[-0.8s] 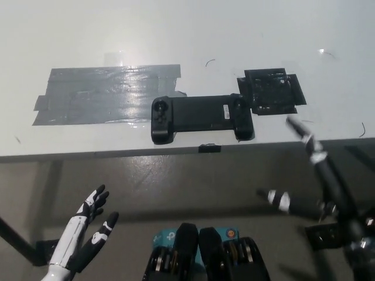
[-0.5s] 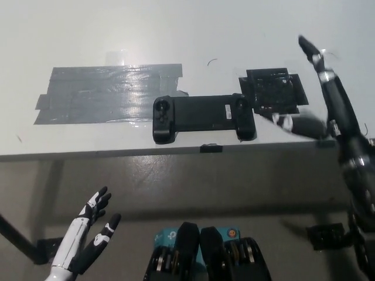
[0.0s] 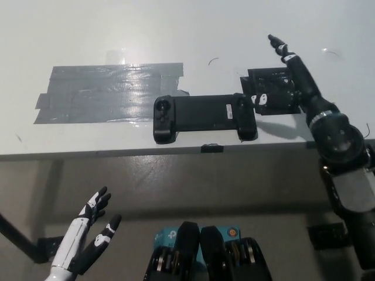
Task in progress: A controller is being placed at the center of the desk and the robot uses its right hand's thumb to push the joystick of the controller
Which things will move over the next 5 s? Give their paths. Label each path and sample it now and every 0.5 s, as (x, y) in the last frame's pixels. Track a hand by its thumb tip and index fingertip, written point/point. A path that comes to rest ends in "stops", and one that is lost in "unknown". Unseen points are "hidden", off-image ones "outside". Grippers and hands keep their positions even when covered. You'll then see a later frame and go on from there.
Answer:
left robot hand: (119, 215)/(106, 187) (121, 215)/(105, 186) (120, 214)/(104, 184) (119, 212)/(104, 182) (119, 211)/(105, 181) (118, 208)/(104, 178) (119, 207)/(104, 177) (119, 206)/(104, 176) (119, 207)/(104, 177) (120, 198)/(106, 168) (123, 177)/(108, 147)
right robot hand: (244, 99)/(270, 36) (234, 108)/(254, 57) (233, 106)/(256, 55) (234, 105)/(259, 62) (233, 104)/(261, 63) (238, 100)/(268, 60) (242, 97)/(273, 58) (248, 78)/(283, 40) (263, 50)/(306, 14) (266, 74)/(315, 19) (244, 183)/(275, 107)

